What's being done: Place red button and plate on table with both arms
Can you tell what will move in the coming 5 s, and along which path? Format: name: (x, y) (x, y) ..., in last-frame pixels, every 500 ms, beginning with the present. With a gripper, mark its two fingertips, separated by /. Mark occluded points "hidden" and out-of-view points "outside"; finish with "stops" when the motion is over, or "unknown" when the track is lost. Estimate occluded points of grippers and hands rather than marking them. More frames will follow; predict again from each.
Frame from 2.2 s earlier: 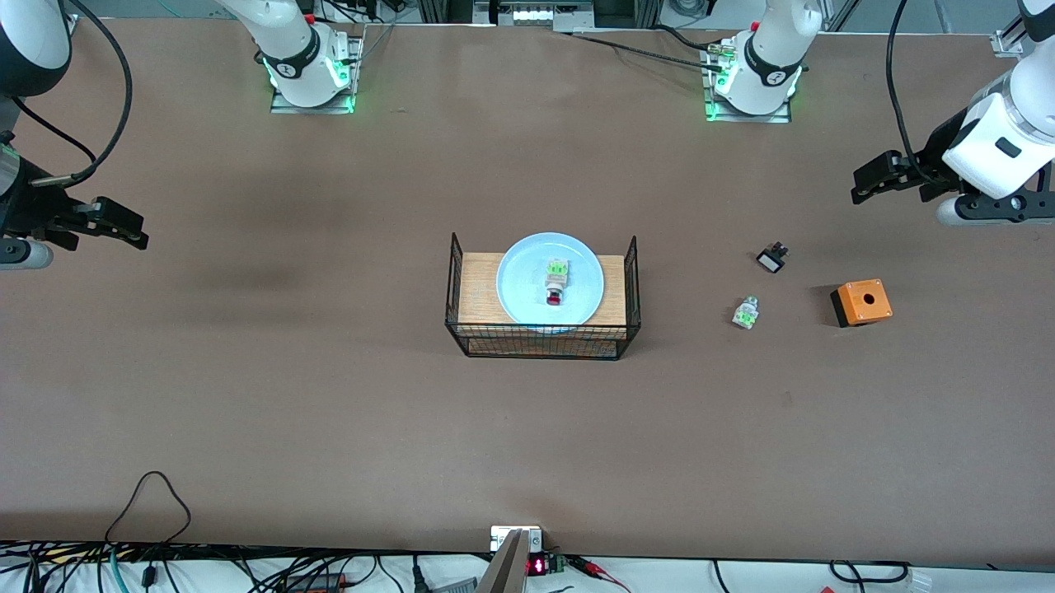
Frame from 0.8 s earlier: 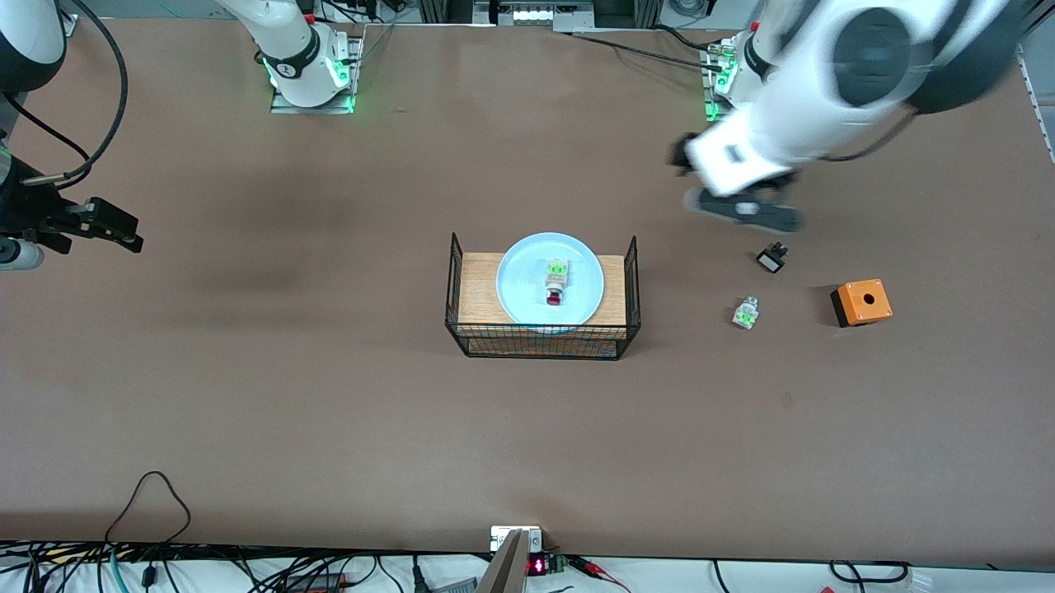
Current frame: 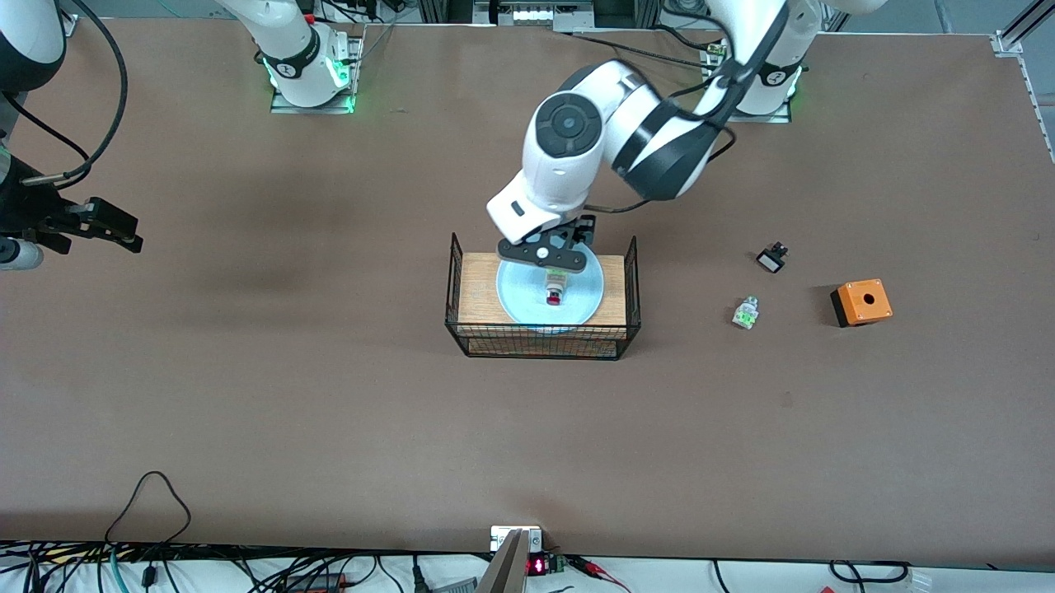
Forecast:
red push button with green-white body: (556, 282) (556, 282) (555, 282) (554, 280) hidden hidden (814, 331) (811, 352) stops
robot's left gripper: (516, 234)/(567, 243) (525, 264)/(573, 273) (535, 271)/(565, 276) (542, 271)/(564, 275) (625, 257)/(650, 260) (768, 286)/(793, 293) (815, 317)/(835, 326) (804, 342)/(822, 351) (798, 339)/(823, 352) (801, 328)/(843, 348) (807, 286)/(861, 299)
robot's right gripper: (70, 248)/(136, 247) (70, 248)/(137, 247) (70, 248)/(136, 247) (71, 248)/(137, 247) (110, 246)/(175, 250) (207, 225)/(264, 244) (300, 213)/(353, 241) (316, 215)/(364, 249) (417, 213)/(449, 257) (464, 219)/(497, 258) (472, 216)/(506, 253)

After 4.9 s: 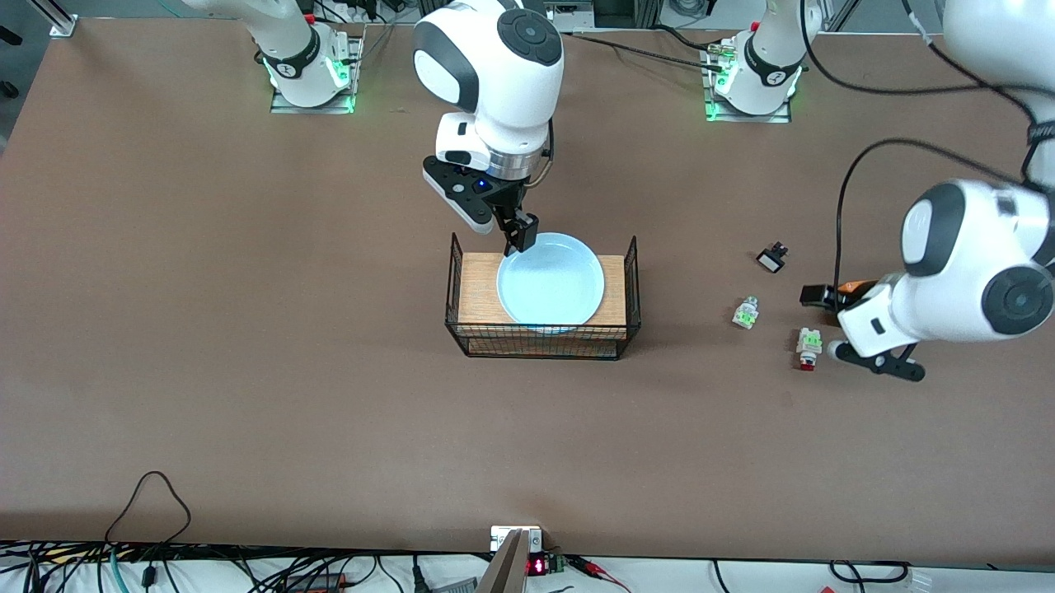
light blue plate: (551, 282) (551, 282) (551, 282) (551, 282) (552, 283) (552, 283) (552, 283) (547, 283) (530, 267) (509, 246) (463, 225)
robot's left gripper: (806, 301)/(856, 315) (828, 258)/(888, 265) (855, 221)/(920, 222) (848, 210)/(913, 212) (849, 212)/(913, 214) stops
robot's right gripper: (472, 216)/(507, 252) (490, 220)/(516, 260) (499, 232)/(524, 269) (497, 234)/(522, 270) (508, 247)/(519, 263) (514, 250)/(518, 256) (511, 246)/(520, 261) (517, 246)/(518, 248) (499, 220)/(500, 221) (486, 199)/(487, 200) (420, 178)/(421, 179)

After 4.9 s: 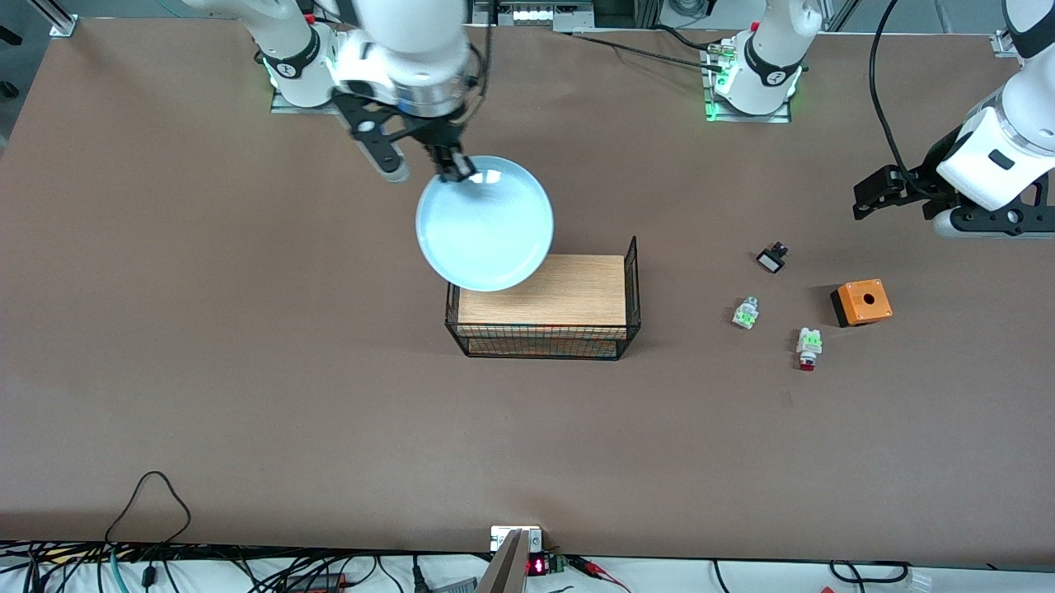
light blue plate: (485, 222) (404, 234) (348, 273) (307, 303) (274, 313) (249, 322) (264, 344) (281, 362) (287, 367) stops
robot's right gripper: (446, 176)/(447, 177) (341, 208)/(343, 209) (247, 268)/(249, 268) (262, 305)/(264, 305) (192, 319)/(194, 318) (191, 325)/(193, 325) (208, 347)/(210, 346) (233, 371)/(235, 370) (236, 376)/(240, 376) stops

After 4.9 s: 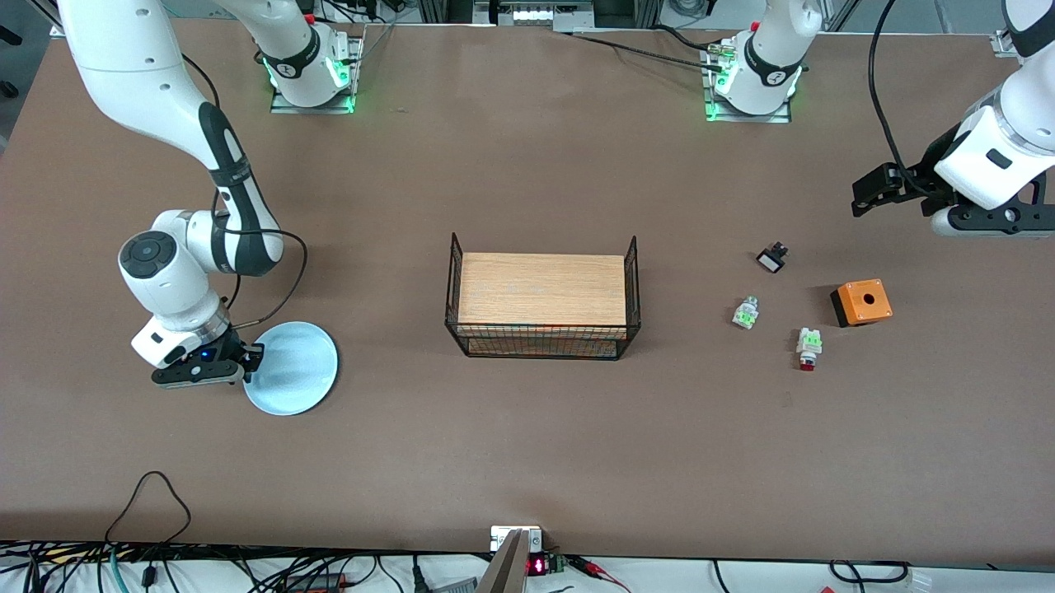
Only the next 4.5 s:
robot's right gripper: (231, 381)/(245, 379) (193, 375)/(236, 370) (140, 345)/(203, 336) (94, 297)/(165, 294) (50, 259)/(125, 260) (46, 244)/(114, 248) (47, 226)/(115, 228) (51, 224)/(118, 227) (39, 232)/(108, 236) (32, 223)/(101, 228)

